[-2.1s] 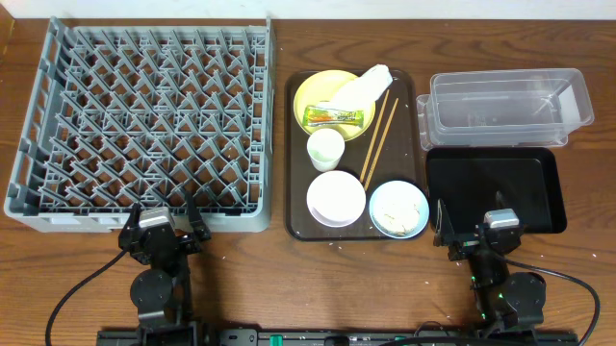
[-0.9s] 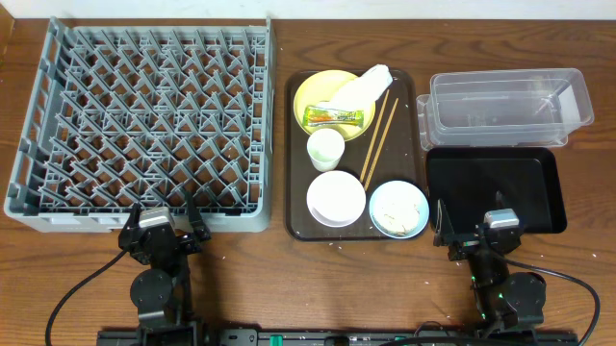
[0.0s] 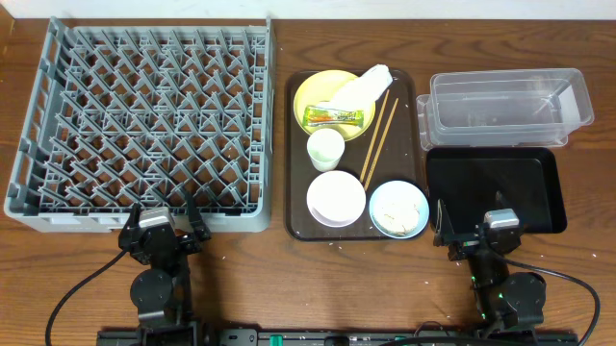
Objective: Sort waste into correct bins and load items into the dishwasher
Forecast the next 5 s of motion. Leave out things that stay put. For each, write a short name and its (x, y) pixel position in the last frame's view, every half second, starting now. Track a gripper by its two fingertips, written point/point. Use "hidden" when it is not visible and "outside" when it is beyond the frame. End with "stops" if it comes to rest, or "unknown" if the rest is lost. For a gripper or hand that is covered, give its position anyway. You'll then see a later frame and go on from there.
robot's right gripper: (441, 200)/(494, 193) (441, 200)/(494, 193) (441, 200)/(494, 193) (442, 200)/(495, 193) (443, 198)/(496, 191) (455, 179)/(516, 170) (442, 123)/(505, 102) (406, 61)/(456, 31) (340, 35)/(379, 11) (316, 70)/(350, 56) (323, 84)/(359, 102)

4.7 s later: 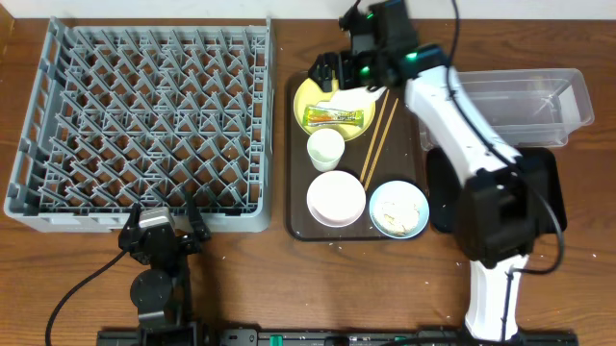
green and orange snack wrapper: (333, 116) (333, 116) (331, 118) (332, 116) (352, 105) (404, 103) (456, 101) (485, 104) (482, 115) (478, 125) (476, 130)
crumpled white napkin: (362, 88) (362, 88) (359, 86) (357, 82) (365, 75) (420, 83) (475, 90) (511, 98) (516, 107) (522, 116) (525, 119)
robot's right gripper: (311, 77)/(349, 77) (327, 83)/(359, 105) (337, 104)/(354, 116) (343, 105)/(343, 105) (380, 56)/(380, 56) (482, 81)/(482, 81) (514, 94)/(514, 94) (522, 86)/(529, 105) (477, 61)/(503, 83) (385, 124)/(416, 129) (374, 161)/(397, 163)

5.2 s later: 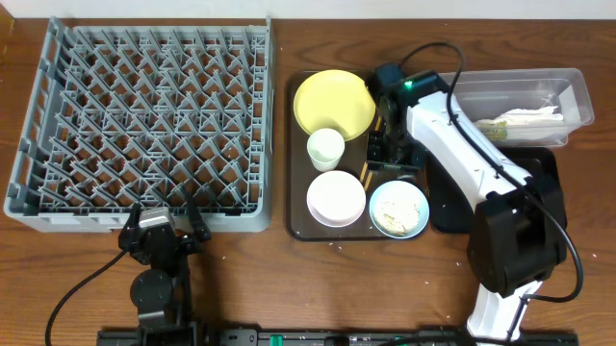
light blue bowl: (398, 209) (398, 209) (398, 209) (403, 209) (405, 210) (398, 193) (449, 160) (462, 162) (473, 165) (488, 162) (498, 160)
rice and food scraps: (398, 210) (398, 210) (398, 210) (402, 212) (403, 212) (398, 196) (449, 163) (468, 170) (477, 184) (482, 201) (483, 202)
robot's right gripper: (377, 173)/(397, 176) (379, 188)/(396, 194) (373, 191)/(384, 195) (377, 200)/(382, 201) (377, 204)/(377, 204) (374, 192)/(374, 192) (426, 156)/(426, 156) (453, 159)/(453, 159) (472, 164)/(472, 164) (495, 159)/(495, 159) (510, 153)/(510, 153)

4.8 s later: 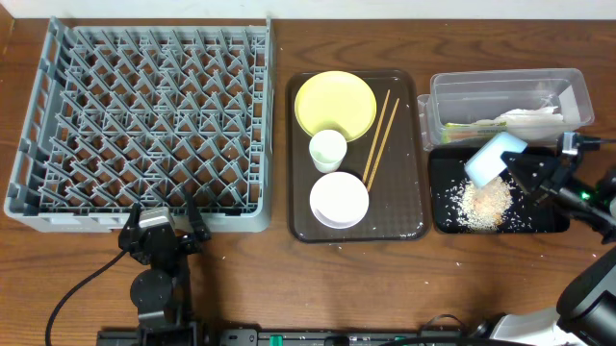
light blue bowl: (495, 160) (503, 160) (505, 162) (500, 166) (466, 171) (432, 177) (411, 184) (407, 193) (404, 202) stops
robot's right gripper: (504, 154)/(504, 154) (518, 153)/(518, 153) (521, 154)/(521, 154) (518, 159)/(518, 159) (492, 145)/(492, 145) (409, 156)/(409, 156) (380, 195)/(380, 195) (379, 203)/(379, 203) (378, 208)/(378, 208) (375, 211)/(383, 209) (356, 168)/(368, 166)

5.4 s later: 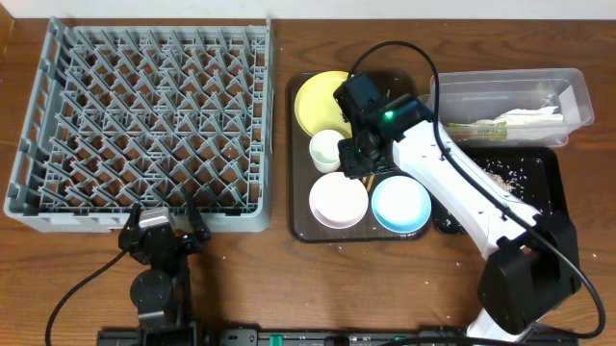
white cup: (327, 150) (327, 150) (327, 150) (327, 150) (327, 150) (327, 150) (328, 150) (329, 150) (330, 150) (362, 101) (346, 99)
robot's left gripper: (138, 203)/(187, 193) (138, 203)/(187, 193) (138, 203)/(187, 193) (138, 203)/(187, 193) (138, 203)/(187, 193) (138, 203)/(187, 193) (113, 190)/(166, 174) (132, 159)/(184, 149) (157, 178)/(203, 166) (200, 156)/(232, 142) (255, 162)/(262, 135)
robot's right gripper: (353, 167)/(368, 165) (350, 169)/(367, 165) (346, 170)/(364, 167) (341, 164)/(358, 161) (336, 157)/(354, 155) (339, 138)/(356, 138) (342, 133)/(357, 133) (344, 148)/(353, 148) (346, 149)/(346, 149) (398, 91)/(398, 91) (356, 94)/(356, 94)

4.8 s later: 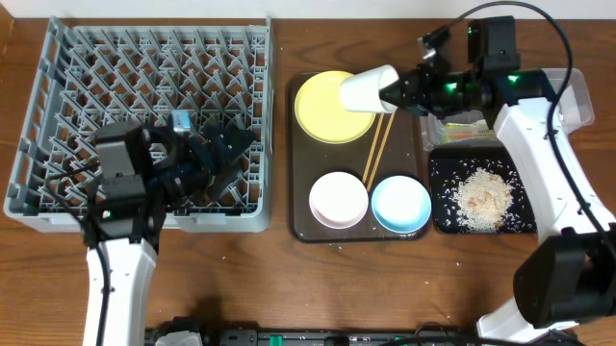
white cup: (369, 90) (312, 111) (295, 120) (279, 129) (272, 134) (272, 136) (273, 137) (273, 134) (271, 131) (252, 131) (223, 132)
robot's left gripper: (241, 160)/(254, 134) (263, 154)/(265, 135) (266, 157)/(266, 139) (266, 157)/(266, 139) (265, 157)/(265, 139) (265, 155)/(265, 137) (263, 154)/(265, 135) (262, 150)/(264, 135) (261, 147)/(263, 134) (251, 138)/(256, 124) (224, 139)/(236, 120)
robot's right gripper: (378, 94)/(378, 94) (314, 114)/(314, 114) (296, 116)/(296, 116) (277, 124)/(277, 124) (268, 131)/(268, 131) (268, 131)/(268, 131) (271, 137)/(271, 137) (271, 137)/(271, 137) (271, 137)/(271, 137) (296, 108)/(300, 110) (333, 116)/(358, 123)

